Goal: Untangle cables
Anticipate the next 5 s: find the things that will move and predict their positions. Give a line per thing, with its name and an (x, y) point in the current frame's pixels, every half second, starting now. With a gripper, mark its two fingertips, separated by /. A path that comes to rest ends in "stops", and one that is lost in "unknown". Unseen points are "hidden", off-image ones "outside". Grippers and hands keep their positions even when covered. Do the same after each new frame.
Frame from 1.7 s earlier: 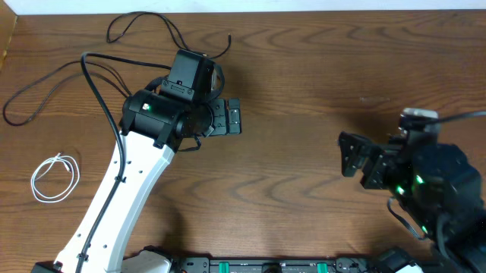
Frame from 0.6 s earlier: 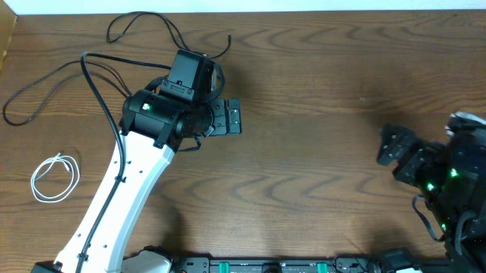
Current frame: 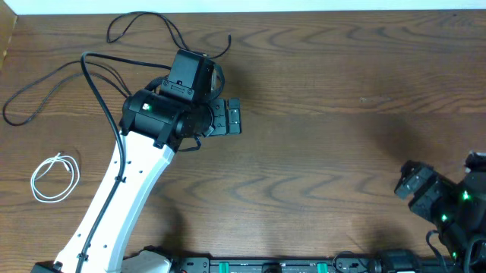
robot's right gripper: (407, 165)/(451, 191) (390, 160)/(434, 173) (362, 156)/(403, 154) (355, 154)/(396, 148) (350, 154)/(392, 143) (345, 158)/(385, 149) (348, 157)/(389, 149) (350, 156)/(391, 149) (353, 155)/(394, 150) (355, 155)/(397, 149) (357, 154)/(399, 150)

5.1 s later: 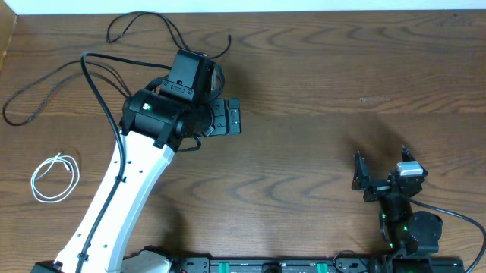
robot's left gripper: (196, 120)/(238, 118) (196, 120)/(238, 118) (196, 120)/(238, 118) (196, 120)/(238, 118) (196, 120)/(238, 118) (189, 142)/(229, 140) (177, 163)/(218, 162) (168, 172)/(209, 178) (158, 179)/(198, 186) (158, 168)/(197, 173) (158, 157)/(197, 163)

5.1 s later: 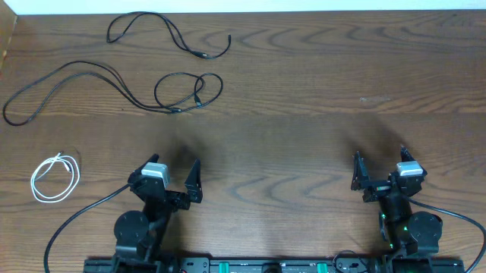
robot's left gripper: (158, 154)/(197, 161) (155, 144)/(196, 153) (155, 147)/(195, 153) (151, 153)/(190, 155) stops

